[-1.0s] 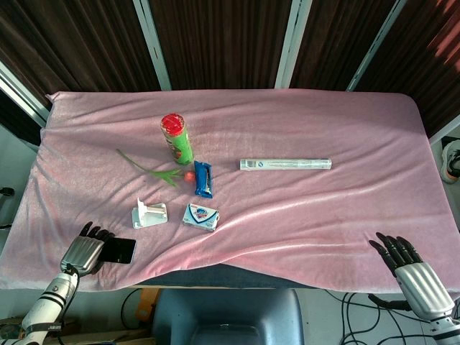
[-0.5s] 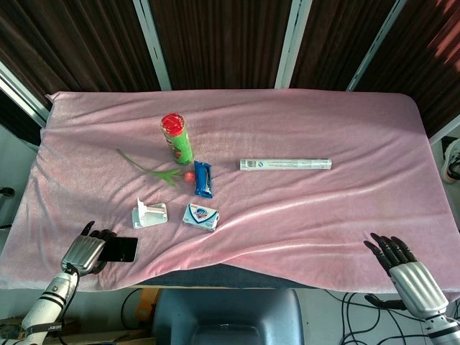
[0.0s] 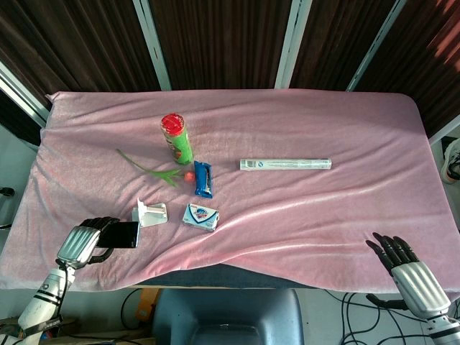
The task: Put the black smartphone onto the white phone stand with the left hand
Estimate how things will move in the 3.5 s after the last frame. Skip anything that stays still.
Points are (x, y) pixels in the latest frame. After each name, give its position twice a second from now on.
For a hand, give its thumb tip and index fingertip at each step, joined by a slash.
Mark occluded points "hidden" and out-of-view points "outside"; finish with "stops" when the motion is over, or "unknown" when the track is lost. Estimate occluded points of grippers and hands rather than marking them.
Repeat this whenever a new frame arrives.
black smartphone: (116, 235) (119, 212) (135, 203) (133, 200) (137, 202) (137, 203) stops
left hand: (112, 248)/(119, 221) (120, 227)/(121, 199) (136, 220)/(135, 194) (137, 217)/(135, 191) (140, 218)/(139, 195) (139, 219)/(138, 197) (141, 221)/(140, 198) (141, 224)/(133, 190)

